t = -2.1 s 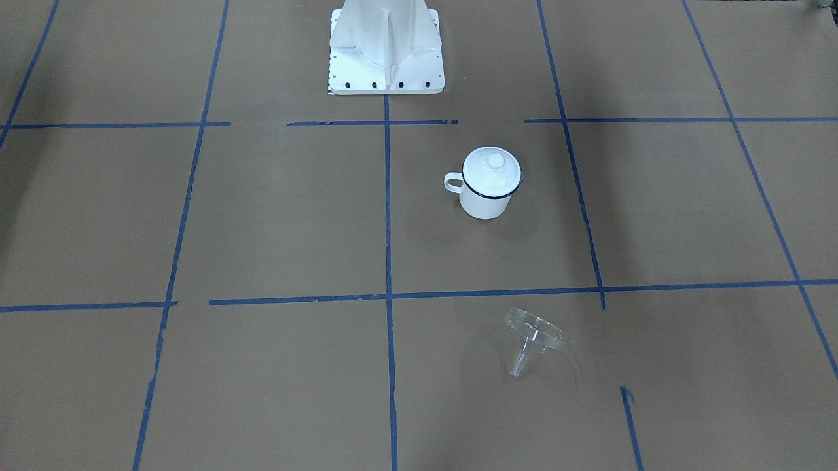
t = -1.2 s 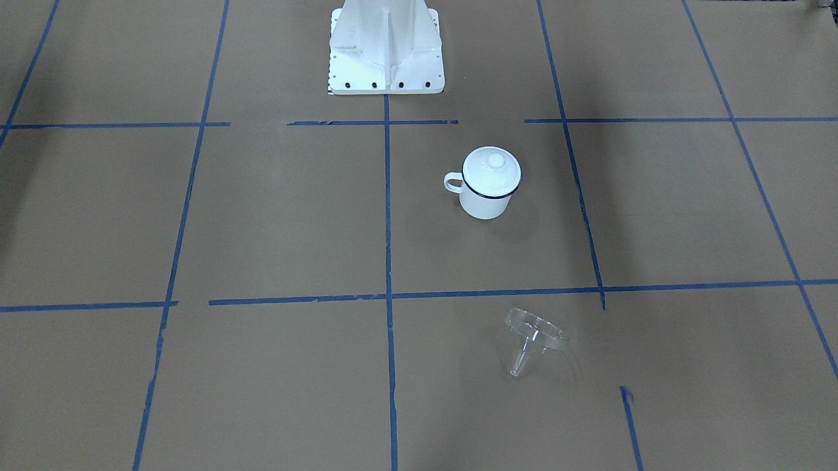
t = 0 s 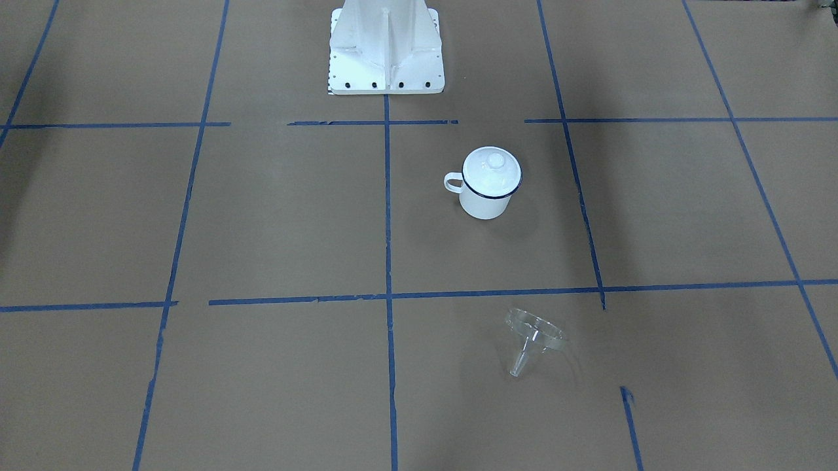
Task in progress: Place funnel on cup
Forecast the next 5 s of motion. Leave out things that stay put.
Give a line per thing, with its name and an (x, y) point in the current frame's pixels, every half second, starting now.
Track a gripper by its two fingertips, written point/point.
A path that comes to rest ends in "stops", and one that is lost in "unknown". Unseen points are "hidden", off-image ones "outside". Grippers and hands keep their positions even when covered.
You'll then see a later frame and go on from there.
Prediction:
white round lid: (492, 170) (492, 170) (492, 170) (492, 170) (492, 170) (492, 170) (492, 170) (492, 170) (493, 169) (495, 166) (513, 160)
robot's left gripper: outside outside/(808, 164) (704, 186)/(664, 191) (592, 172)/(551, 185) (547, 157)/(508, 174) (528, 150)/(491, 169) (516, 145)/(482, 162) (518, 151)/(485, 168) (515, 157)/(489, 170) (505, 160)/(491, 167) (526, 147)/(511, 154)

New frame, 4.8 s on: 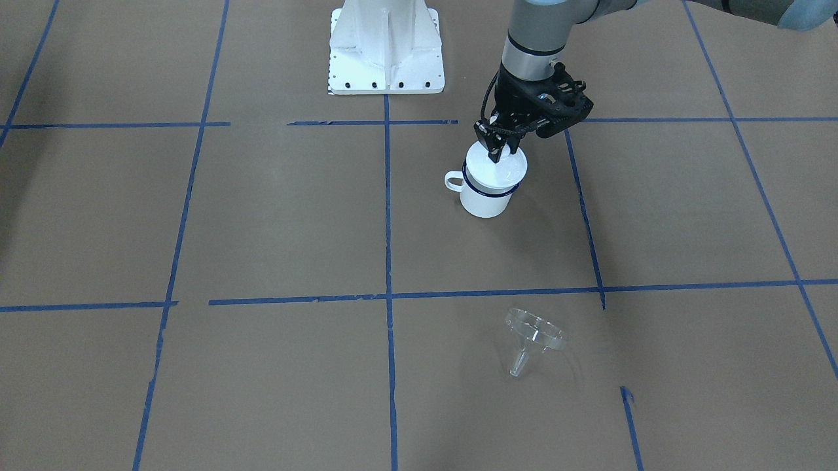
white round lid: (496, 164) (541, 155) (582, 148) (568, 151) (555, 153) (548, 156) stops
robot's left gripper: (510, 153)/(495, 161) (564, 137)/(549, 144) (594, 138)/(580, 145) (574, 143)/(561, 151) (561, 148)/(549, 155) (560, 146)/(541, 158) (571, 134)/(540, 154) (583, 181)/(557, 207) (560, 255)/(547, 280) (564, 300)/(570, 320) (558, 305)/(565, 321)

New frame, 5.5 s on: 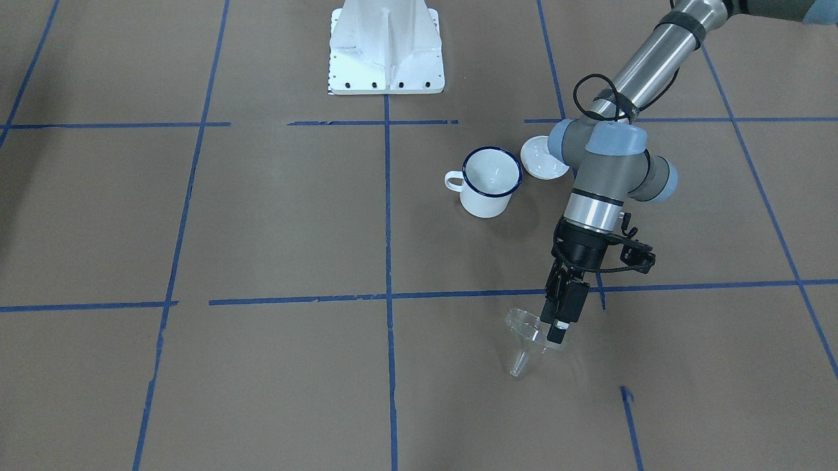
clear funnel: (533, 338) (533, 338) (533, 338) (530, 331) (519, 303) (508, 275) (503, 237) (500, 197) (496, 158) (495, 162) (494, 166)
robot's left gripper: (548, 321)/(555, 338) (547, 333)/(551, 343) (548, 337)/(550, 345) (546, 340)/(548, 346) (549, 359)/(549, 360) (516, 308)/(517, 309) (512, 205)/(512, 207) (500, 174)/(500, 176) (489, 168)/(488, 170) (488, 174)/(487, 175) (486, 182)/(485, 183)

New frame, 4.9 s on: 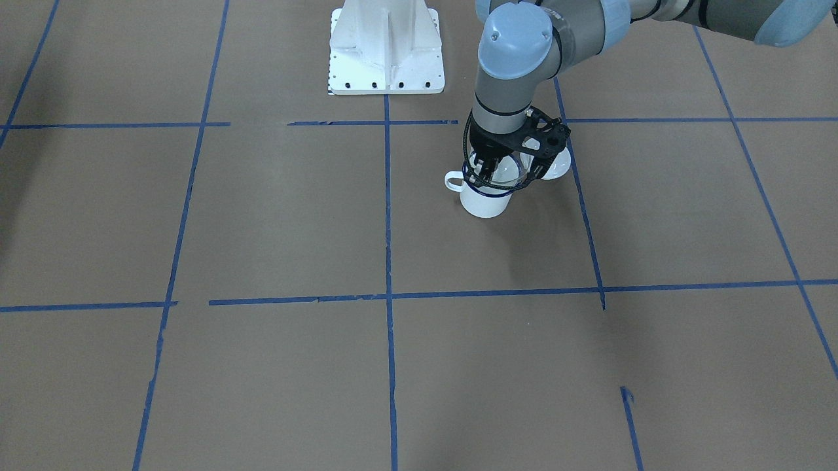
robot's left gripper: (486, 182)/(485, 183) (484, 182)/(483, 183) (482, 184)/(481, 185) (484, 180)/(477, 191) (512, 162)/(482, 192) (623, 168)/(578, 186) (788, 193)/(739, 202) outside outside outside outside

